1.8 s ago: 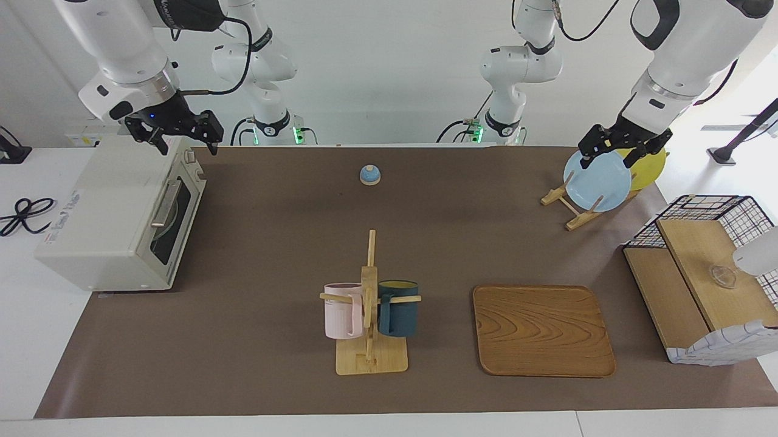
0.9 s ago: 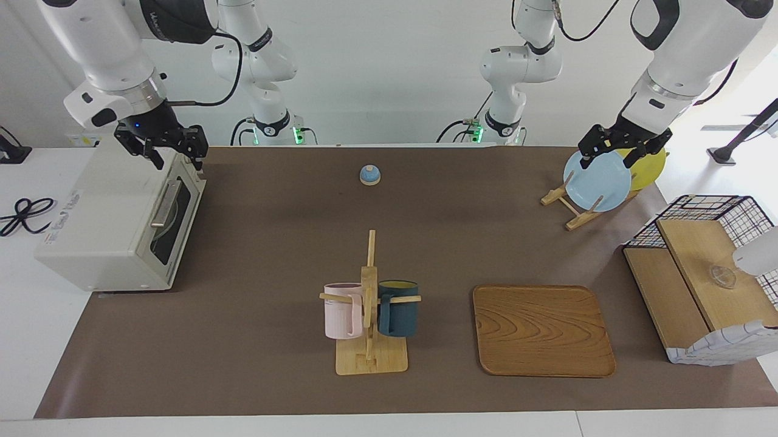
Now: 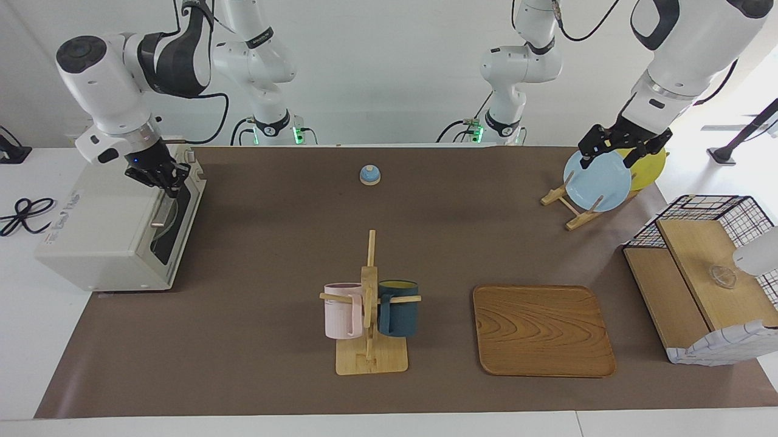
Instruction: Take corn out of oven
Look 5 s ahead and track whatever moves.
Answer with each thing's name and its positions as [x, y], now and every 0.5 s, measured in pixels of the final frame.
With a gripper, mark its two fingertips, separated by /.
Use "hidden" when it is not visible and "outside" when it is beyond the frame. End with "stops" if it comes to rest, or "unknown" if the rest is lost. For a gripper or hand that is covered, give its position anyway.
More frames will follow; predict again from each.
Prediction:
oven door with glass window: [171, 222] [171, 222] [176, 221] [189, 223] [206, 232] [213, 239] stops
light green plate: hidden hidden [158, 218] [160, 218] [169, 220] [175, 222] [175, 222] [175, 222] [175, 222] [175, 221] [181, 216]
yellow corn cob: hidden hidden [156, 215] [158, 215] [168, 215] [176, 217] stops
robot's right gripper: [173, 197]/[173, 197] [166, 202]/[167, 202] [173, 204]/[173, 204] [212, 216]/[212, 216] [242, 239]/[243, 239] [247, 248]/[248, 248] [274, 246]/[275, 246] [232, 220]/[241, 222] [200, 212]/[215, 217] [205, 216]/[219, 219] [211, 215]/[213, 215]

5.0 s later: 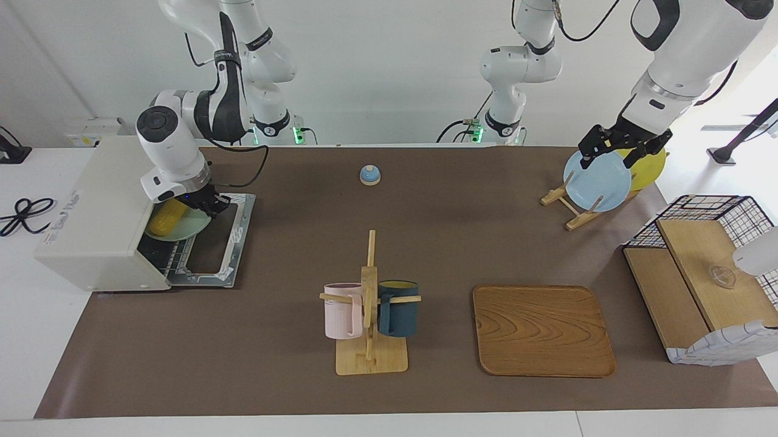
light green plate: [179, 216] [216, 208] [294, 210] [370, 221] [389, 228] stops
yellow corn cob: [174, 212] [209, 206] [287, 208] [364, 218] [382, 223] [385, 226] [388, 228] [389, 229] [389, 229] [388, 229] [398, 232]
robot's left gripper: [587, 165]/[627, 163] [587, 165]/[628, 163] [588, 165]/[628, 163] [589, 166]/[629, 165] [590, 168]/[630, 166] [588, 171]/[629, 170] [516, 184]/[556, 190] [422, 207]/[455, 221] [388, 223]/[415, 239] [375, 222]/[402, 239] [376, 226]/[401, 242]
robot's right gripper: [212, 216]/[213, 216] [255, 201]/[256, 201] [352, 211]/[353, 211] [410, 227]/[411, 227] [418, 232]/[424, 234] [391, 230]/[404, 233] [302, 234]/[303, 234] [245, 238]/[246, 238] [250, 239]/[250, 239] [248, 242]/[249, 242] [237, 228]/[238, 228]

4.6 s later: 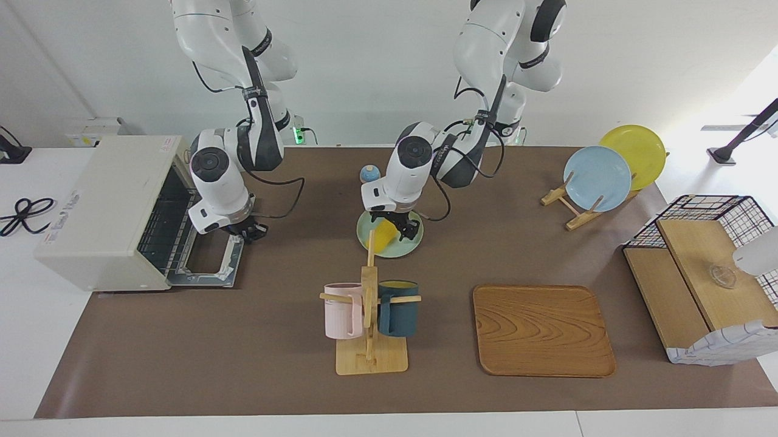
oven door with glass window: [213, 239] [198, 233] [183, 227] [171, 222] stops
yellow corn cob: [388, 229] [402, 233] [416, 236] [443, 246] [518, 284] [552, 318] [552, 324] stops
robot's left gripper: [374, 223]/[400, 240] [378, 229]/[398, 241] [388, 229]/[405, 238] [440, 248]/[461, 254] [515, 294]/[535, 295] [543, 324]/[563, 323] [543, 330]/[563, 329] [540, 329]/[575, 327] [576, 284]/[613, 282] [608, 183]/[648, 179] [606, 131]/[645, 128]
robot's right gripper: [248, 241]/[248, 241] [221, 217]/[222, 217] [163, 194]/[163, 194] [161, 178]/[161, 178] [183, 152]/[184, 152] [187, 156]/[212, 154] [174, 152]/[219, 147] [166, 146]/[212, 143] [163, 151]/[209, 148] [164, 159]/[209, 157] [164, 160]/[209, 158]

